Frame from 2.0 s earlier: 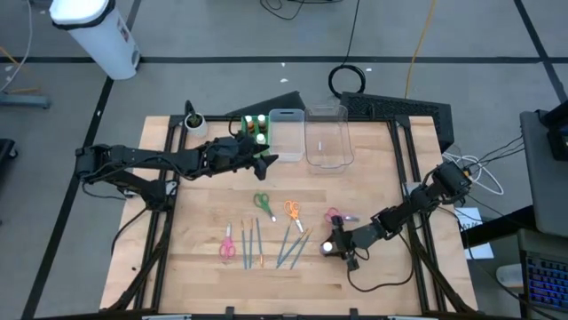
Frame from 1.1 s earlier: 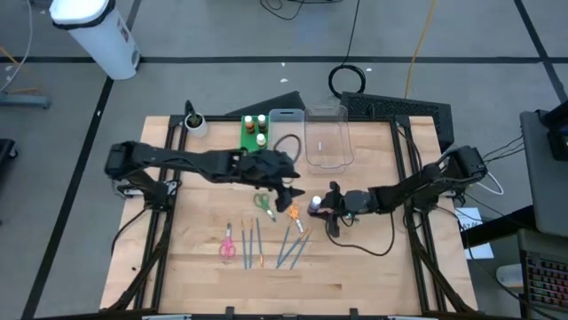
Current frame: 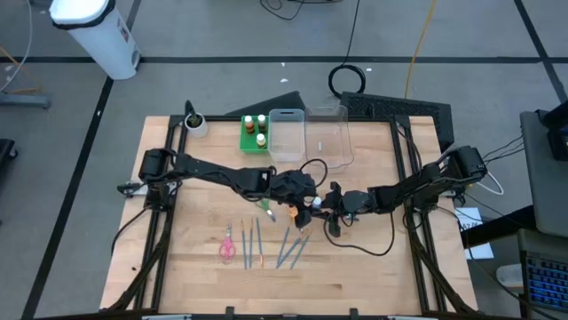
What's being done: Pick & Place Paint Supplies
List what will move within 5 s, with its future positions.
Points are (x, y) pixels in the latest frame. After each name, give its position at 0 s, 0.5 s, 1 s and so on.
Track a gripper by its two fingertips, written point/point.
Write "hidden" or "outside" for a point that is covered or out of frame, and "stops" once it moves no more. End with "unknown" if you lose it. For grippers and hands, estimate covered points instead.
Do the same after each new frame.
white-capped purple paint bottle: (315, 204) (315, 204) (313, 197) (277, 162) (251, 140) (242, 133) (246, 136) stops
robot's left gripper: (318, 196)/(321, 211) (318, 197)/(320, 206) (317, 189)/(319, 196) (283, 153)/(286, 160) (246, 131)/(251, 135) (242, 128)/(247, 131) (246, 132)/(251, 134) (247, 134)/(253, 136) (245, 133)/(256, 138) (246, 126)/(257, 131) (234, 129)/(245, 135)
robot's right gripper: (311, 213)/(312, 208) (311, 213)/(312, 208) (311, 215)/(312, 205) (311, 218)/(313, 202) (311, 217)/(313, 202) (311, 217)/(313, 202) (311, 217)/(313, 202) (311, 217)/(313, 202) (311, 217)/(313, 202) (311, 217)/(313, 202) (322, 218)/(323, 202)

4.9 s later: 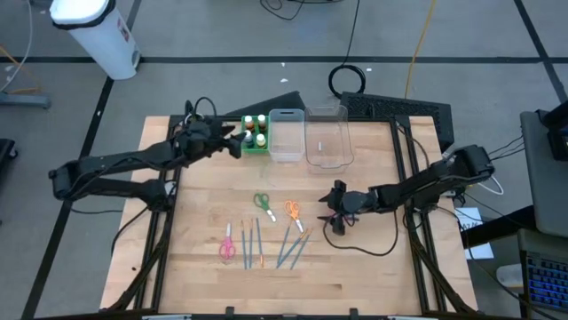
pink scissors: (339, 216) (339, 216) (339, 216) (339, 216) (339, 216) (339, 216) (336, 217) (334, 217) (327, 210) (324, 206) (321, 202)
robot's left gripper: (236, 126)/(247, 133) (233, 137)/(244, 144) (234, 137)/(245, 145) (234, 137)/(245, 145) (234, 138)/(245, 145) (235, 138)/(246, 146) (236, 137)/(247, 144) (236, 137)/(247, 144) (236, 137)/(247, 144) (238, 130)/(249, 138) (242, 125)/(251, 133)
robot's right gripper: (318, 217)/(319, 202) (333, 219)/(333, 207) (332, 218)/(333, 212) (335, 214)/(335, 213) (329, 213)/(329, 212) (329, 227)/(329, 220) (331, 222)/(332, 217) (330, 223)/(330, 223) (317, 217)/(317, 217) (314, 210)/(314, 210) (313, 203)/(313, 203)

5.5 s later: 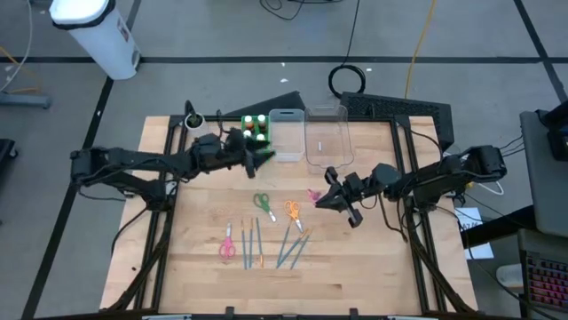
pink scissors: (318, 198) (318, 168) (321, 138) stops
green scissors: (264, 205) (264, 205) (264, 205) (264, 205) (264, 205) (264, 205) (264, 205) (264, 205) (264, 205) (264, 200) (269, 191)
robot's left gripper: (272, 143)/(275, 153) (282, 166)/(281, 182) (282, 168)/(281, 183) (282, 166)/(282, 181) (282, 166)/(282, 182) (281, 171)/(280, 188) (256, 194)/(254, 210) (255, 198)/(252, 213) (258, 198)/(255, 211) (255, 204)/(255, 205) (255, 204)/(255, 204)
robot's right gripper: (316, 205)/(316, 205) (313, 193)/(313, 193) (312, 136)/(312, 136) (312, 137)/(312, 137) (314, 139)/(315, 138) (312, 136)/(316, 131) (311, 151)/(313, 143) (310, 160)/(312, 152) stops

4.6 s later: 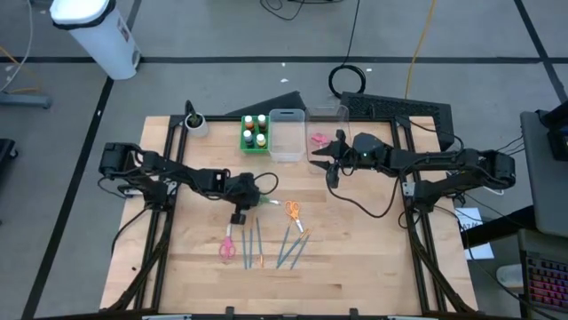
green scissors: (264, 199) (270, 189) (277, 176) (279, 163) (278, 161) (277, 162) (280, 159) (296, 153) (324, 150) (332, 151) (328, 154)
robot's left gripper: (255, 204)/(255, 205) (257, 202)/(257, 202) (275, 183)/(275, 183) (275, 169)/(275, 169) (274, 169)/(274, 169) (274, 169)/(274, 169) (275, 170)/(275, 172) (273, 166)/(277, 178) (272, 159)/(277, 171) stops
robot's right gripper: (311, 160)/(312, 153) (311, 160)/(312, 153) (309, 166)/(310, 159) (290, 171)/(291, 161) (278, 170)/(279, 157) (279, 162)/(279, 159) (279, 162)/(279, 161) (302, 146)/(303, 144) (328, 142)/(329, 141) (330, 147)/(332, 146) (325, 144)/(330, 139)

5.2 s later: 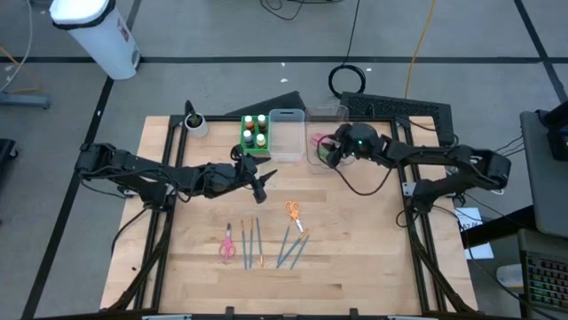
pink scissors: (227, 244) (227, 244) (227, 244) (227, 244) (227, 244) (227, 244) hidden hidden (235, 220) (254, 198) (273, 171)
robot's left gripper: (271, 158)/(277, 169) (277, 172)/(280, 184) (264, 216)/(265, 226) (208, 235)/(215, 244) (218, 241)/(223, 250) (214, 237)/(220, 246) (219, 218)/(225, 228) (226, 223)/(227, 229) (226, 226)/(226, 226) (243, 205)/(243, 205) (269, 159)/(269, 159)
robot's right gripper: (322, 143)/(327, 137) (313, 163)/(316, 154) (312, 191)/(312, 181) (312, 194)/(312, 184) (311, 191)/(312, 180) (311, 181)/(312, 171) (310, 180)/(311, 170) (310, 180)/(311, 170) (311, 182)/(312, 172) (312, 184)/(313, 174) (308, 179)/(310, 168)

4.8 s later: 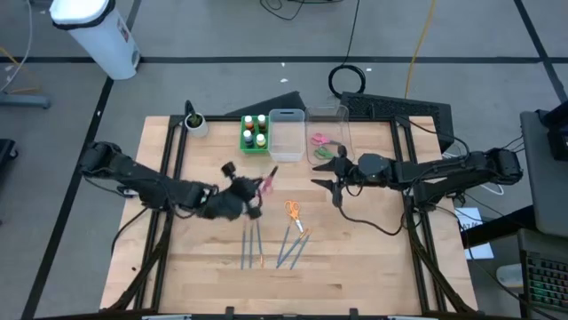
pink scissors: (268, 181) (281, 156) (285, 165) (286, 167) (293, 164) (323, 143) (334, 139) (332, 150) (330, 164) stops
robot's left gripper: (263, 177)/(263, 178) (276, 152)/(276, 152) (279, 160)/(279, 160) (280, 161)/(280, 162) (282, 170)/(285, 174) (279, 171)/(288, 188) (285, 169)/(292, 184) (285, 168)/(292, 183) (291, 191)/(293, 207) (289, 208)/(287, 221) (288, 203)/(288, 207)
robot's right gripper: (312, 179)/(313, 170) (295, 177)/(298, 161) (287, 173)/(290, 158) (282, 171)/(285, 161) (285, 172)/(285, 171) (323, 142)/(323, 142) (334, 141)/(336, 139) (333, 141)/(337, 138) (325, 149)/(327, 142) (325, 157)/(326, 149) (325, 156)/(326, 149)

